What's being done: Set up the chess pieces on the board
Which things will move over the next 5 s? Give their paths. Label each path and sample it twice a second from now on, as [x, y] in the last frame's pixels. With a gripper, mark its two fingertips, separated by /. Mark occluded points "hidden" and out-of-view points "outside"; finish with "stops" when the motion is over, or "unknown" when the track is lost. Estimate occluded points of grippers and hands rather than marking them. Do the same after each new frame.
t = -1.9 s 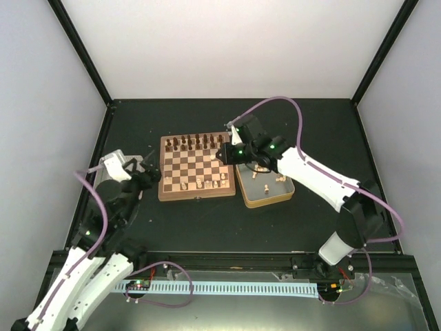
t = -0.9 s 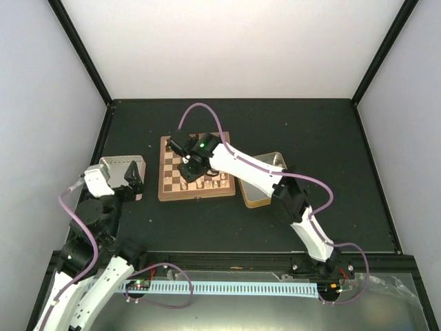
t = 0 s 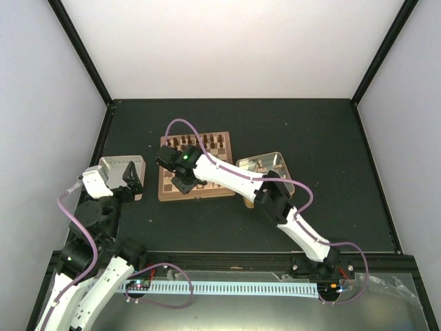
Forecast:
light wooden chess rook: [262, 170] [262, 170] [262, 170] [262, 170] hidden hidden hidden hidden [250, 161] stops
robot's left gripper: [103, 169]/[132, 162] [104, 169]/[133, 162] [104, 169]/[133, 162] [104, 169]/[133, 162] [118, 164]/[147, 162] [129, 160]/[157, 161] [131, 159]/[159, 160] [131, 159]/[159, 160] [158, 158]/[181, 164] [203, 169]/[216, 167] [238, 155]/[247, 153]
robot's right gripper: [190, 183]/[191, 182] [190, 185]/[192, 182] [189, 185]/[193, 181] [185, 180]/[190, 175] [218, 157]/[228, 154] [251, 169]/[260, 169] [251, 173]/[255, 174] [254, 175]/[255, 175] [252, 170]/[253, 170] [248, 170]/[249, 170] [250, 173]/[251, 172]

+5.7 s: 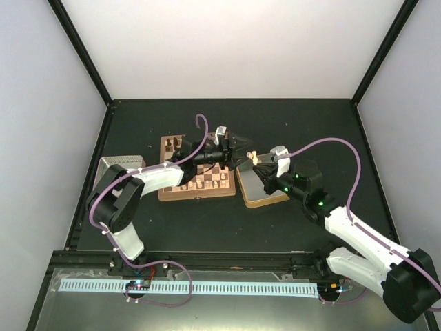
light wooden chess piece: [250, 156] [251, 152] [250, 151] [236, 151] [217, 150] [205, 150] hidden hidden hidden hidden hidden
light wooden chess rook: [255, 158] [256, 155] [256, 155] [261, 155] [267, 154] stops
robot's left gripper: [248, 157]/[251, 142] [252, 154]/[252, 146] [253, 151]/[253, 144] [253, 148]/[252, 144] [236, 141]/[236, 138] [176, 161]/[179, 160] [162, 184]/[166, 183] [171, 180]/[175, 180] [172, 181]/[176, 180] [173, 180]/[177, 179] [168, 180]/[177, 178]
robot's right gripper: [254, 167]/[255, 166] [255, 165]/[256, 164] [254, 165]/[255, 164] [256, 164]/[256, 163] [269, 161]/[270, 161] [268, 163]/[269, 163] stops

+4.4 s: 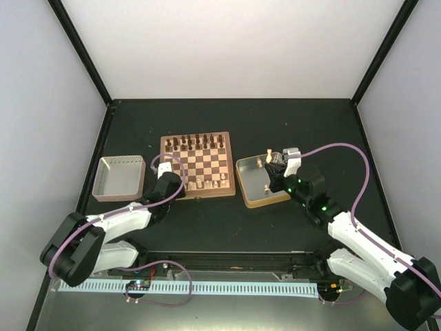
light wooden chess rook: [269, 156] [269, 156] [263, 158] [254, 161] [244, 168] [240, 172] [238, 175] [238, 175] hidden hidden hidden
robot's left gripper: [173, 180]/[176, 179] [169, 180]/[177, 178] [160, 171]/[174, 166] [193, 157]/[209, 161] [229, 156]/[234, 160] [234, 171]/[237, 171] [236, 170]/[238, 170] [236, 170]/[237, 170] [198, 159]/[201, 159] [158, 185]/[161, 184] [162, 186]/[165, 185]
robot's right gripper: [266, 165]/[267, 164] [266, 165]/[267, 165] [266, 166]/[267, 166] [254, 169]/[255, 169] [244, 178]/[245, 177] [240, 180]/[240, 179] [239, 183]/[239, 181] [239, 182]/[240, 181] [255, 167]/[256, 166] stops

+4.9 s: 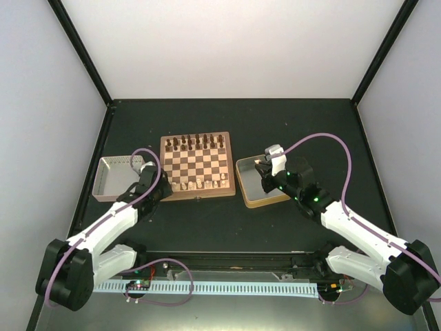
light wooden pawn: [257, 161] [257, 161] [257, 161] [256, 161] [248, 166] [238, 175] [231, 183] [231, 179] [233, 167] [232, 156] [230, 153]
robot's left gripper: [161, 186]/[164, 184] [164, 186]/[167, 184] [164, 185]/[168, 184] [158, 186]/[168, 182] [176, 172]/[190, 169] [223, 175]/[229, 176] [230, 181]/[233, 181] [231, 180]/[233, 179] [234, 161]/[235, 160] [233, 151]/[233, 150] [232, 150]/[232, 148]
robot's right gripper: [256, 165]/[257, 165] [256, 166]/[257, 165] [256, 166]/[257, 165] [257, 164]/[258, 163] [247, 170]/[248, 169] [232, 181]/[233, 180] [230, 186]/[230, 185] [229, 186]/[231, 183] [229, 176]/[237, 172] [234, 157]/[234, 159] [232, 153]/[232, 154]

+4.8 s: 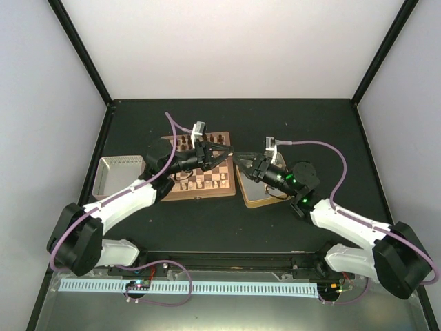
light wooden pawn: [231, 154] [228, 151] [235, 164] hidden hidden [214, 177] stops
robot's left gripper: [233, 151]/[233, 149] [228, 154]/[229, 151] [176, 156]/[189, 155] [154, 164]/[175, 166] [140, 154]/[166, 157] [133, 150]/[161, 151] [130, 150]/[158, 151] [129, 150]/[157, 150] [132, 150]/[159, 150] [137, 150]/[164, 151] [138, 150]/[165, 151]
robot's right gripper: [233, 154]/[233, 156] [231, 154]/[231, 154] [237, 165]/[239, 165] [231, 168]/[233, 168] [214, 167]/[215, 166] [213, 173]/[215, 172] [215, 175]/[216, 175] [213, 175]/[217, 174] [217, 165]/[223, 163] [260, 163]/[269, 164] [256, 163]/[263, 164]

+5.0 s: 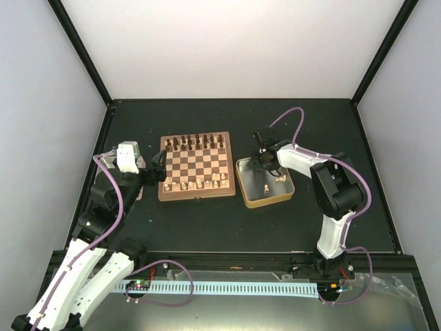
light wooden pawn: hidden hidden hidden [222, 157] [212, 169] [208, 172] [206, 172] [205, 171] [207, 167] [207, 160] [206, 159]
robot's left gripper: [138, 150]/[165, 151] [140, 150]/[166, 151] [161, 148]/[184, 156] [193, 157]/[206, 165] [208, 168]/[212, 166] [211, 168]/[212, 166] [209, 167]/[210, 165] [208, 166]/[209, 165] [208, 162]/[209, 160] [207, 152]/[207, 151] [207, 151]/[208, 149]
robot's right gripper: [256, 163]/[263, 164] [258, 164]/[262, 164] [256, 164]/[257, 164] [224, 159]/[224, 159] [212, 169]/[212, 168] [209, 174]/[209, 173] [207, 171]/[207, 170] [207, 172]/[208, 170] [210, 165]/[214, 163] [213, 155]/[213, 159] [207, 160]/[207, 162]

